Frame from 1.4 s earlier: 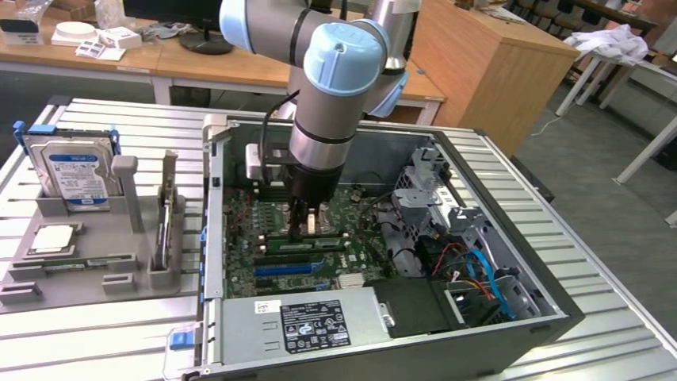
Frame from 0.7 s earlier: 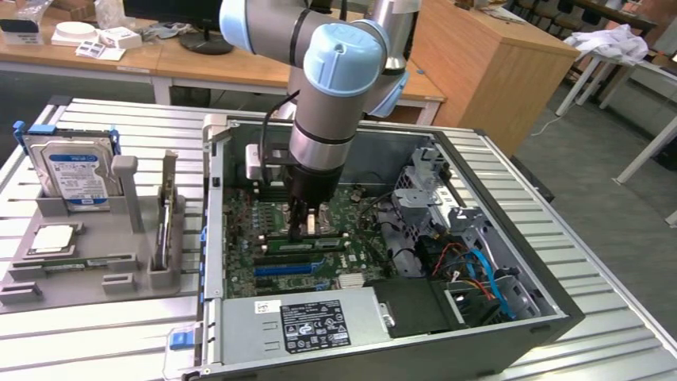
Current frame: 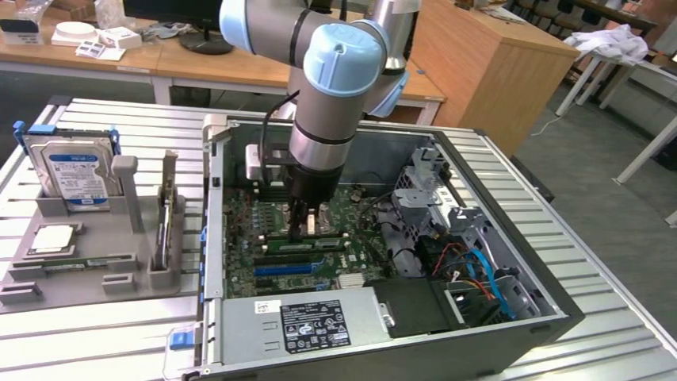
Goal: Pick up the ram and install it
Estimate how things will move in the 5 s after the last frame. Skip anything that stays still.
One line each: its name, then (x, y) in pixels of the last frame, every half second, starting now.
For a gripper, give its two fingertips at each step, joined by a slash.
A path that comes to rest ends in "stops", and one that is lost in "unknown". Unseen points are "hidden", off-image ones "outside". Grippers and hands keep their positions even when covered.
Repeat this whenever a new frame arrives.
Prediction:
gripper: (294, 241)/(294, 241) (294, 241)/(294, 241) (294, 241)/(294, 241) (294, 241)/(294, 241) (294, 238)/(294, 238) (295, 234)/(295, 234) (296, 229)/(296, 229) (297, 224)/(297, 225) (298, 220)/(298, 220) stops

